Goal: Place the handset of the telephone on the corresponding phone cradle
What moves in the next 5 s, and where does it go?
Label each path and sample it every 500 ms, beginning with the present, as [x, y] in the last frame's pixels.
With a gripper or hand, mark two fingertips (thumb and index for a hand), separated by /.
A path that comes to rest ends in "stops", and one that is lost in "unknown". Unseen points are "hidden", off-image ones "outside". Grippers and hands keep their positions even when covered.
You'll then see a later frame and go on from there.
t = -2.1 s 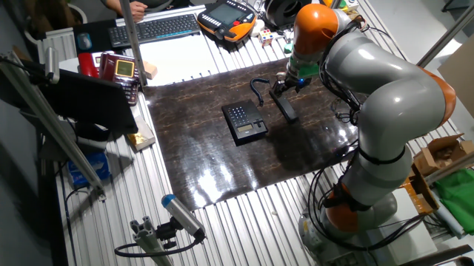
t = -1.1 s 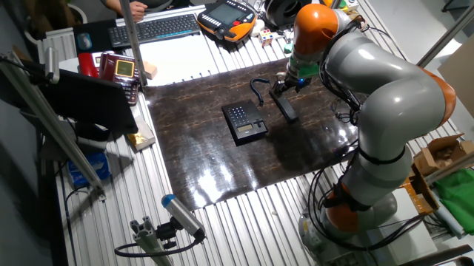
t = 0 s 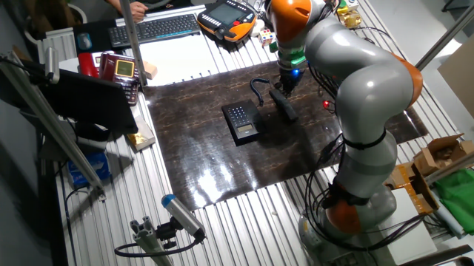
gripper: [285, 96]/[287, 95] [286, 95]/[286, 95] [286, 95]/[286, 95] [286, 95]/[286, 95] [287, 95]/[287, 95] [282, 94]/[288, 90] [280, 91]/[293, 83] [276, 94]/[289, 86] [274, 100]/[287, 93] [276, 103]/[290, 97] [275, 106]/[289, 100]

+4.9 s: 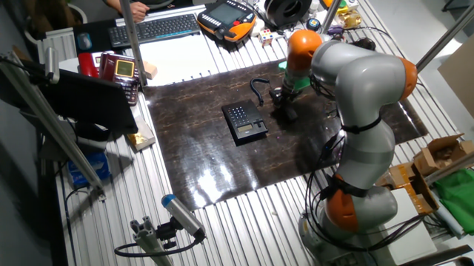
black telephone handset: [284, 106] [284, 106] [284, 106] [284, 105] [283, 102] [279, 97] [270, 96] [267, 98] [268, 98] [268, 99] [264, 100]
gripper: [276, 105]/[289, 100] [276, 107]/[289, 101] [277, 107]/[288, 102] [278, 107]/[286, 103] [278, 104]/[286, 100] [273, 98]/[282, 95] [265, 97]/[274, 94] [262, 100]/[271, 96] [262, 100]/[272, 96] [262, 100]/[271, 96] [259, 102]/[268, 98]

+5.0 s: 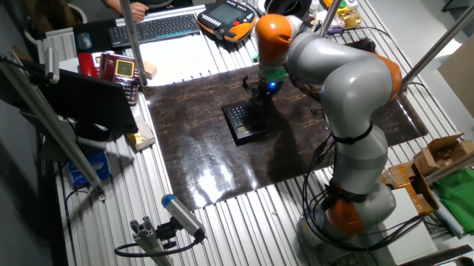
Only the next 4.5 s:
black telephone handset: [264, 100] [256, 105] [256, 110] [255, 115] stops
human hand: [148, 8]/[145, 14] [147, 8]/[144, 14] [147, 8]/[144, 14] [147, 8]/[144, 14] [147, 8]/[144, 14] [147, 8]/[144, 14] [147, 8]/[144, 14] [147, 8]/[144, 14] [148, 8]/[145, 14] [164, 9]/[160, 16]
gripper: [259, 102]/[268, 98] [252, 106]/[261, 102] [252, 111]/[261, 107] [250, 115]/[260, 111] [250, 115]/[259, 112] [250, 115]/[259, 112] [249, 114]/[261, 109] [255, 105]/[266, 101] [270, 97]/[272, 96] [280, 95]/[280, 95]

